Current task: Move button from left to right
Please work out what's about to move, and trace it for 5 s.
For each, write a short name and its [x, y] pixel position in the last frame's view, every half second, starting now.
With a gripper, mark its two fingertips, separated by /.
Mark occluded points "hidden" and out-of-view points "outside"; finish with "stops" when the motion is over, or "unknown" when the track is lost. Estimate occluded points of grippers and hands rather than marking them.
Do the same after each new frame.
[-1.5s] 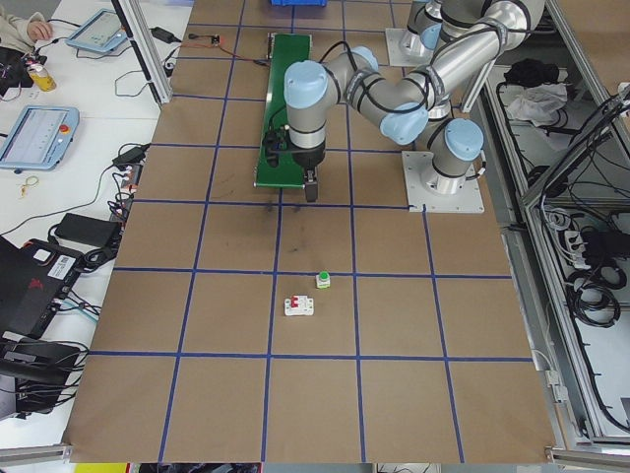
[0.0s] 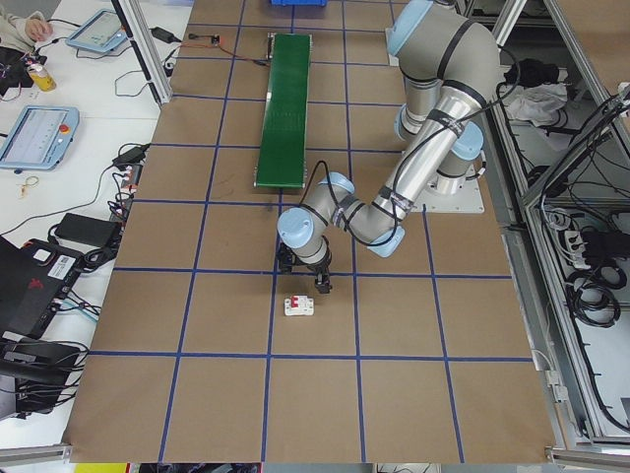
green push button with white base: [323, 280] [323, 280] [323, 279] [323, 277] [308, 232] [290, 177] [281, 161] [278, 168] [278, 162] [279, 154] [280, 143]
right gripper: [324, 293]/[324, 282] [323, 296]/[323, 285] [323, 295]/[323, 285] [325, 287]/[325, 280] [309, 240]/[310, 233] [291, 184]/[291, 177] [281, 167]/[282, 161] [278, 174]/[279, 167] [285, 165]/[286, 157] [293, 155]/[293, 146] [305, 145]/[305, 136]

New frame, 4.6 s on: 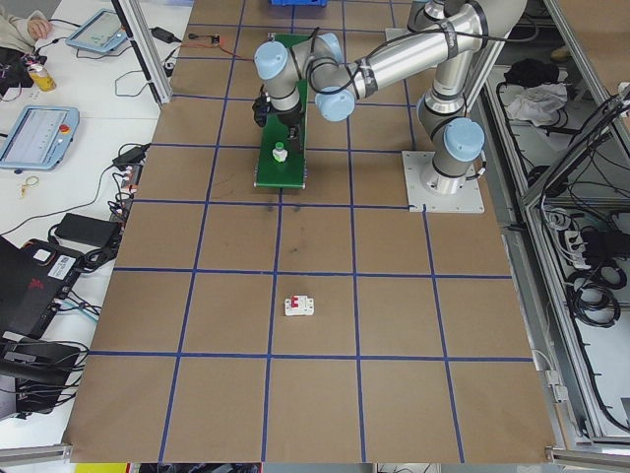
green push button with white base: [280, 152] [281, 140] [282, 128] [283, 116] [284, 105] [285, 94] [286, 84] [286, 76] hidden hidden hidden
right gripper: [295, 152]/[295, 143] [309, 143]/[308, 134] [322, 134]/[321, 125] [324, 127]/[323, 119] [318, 127]/[317, 119] [311, 128]/[310, 119] [306, 128]/[306, 119] stops

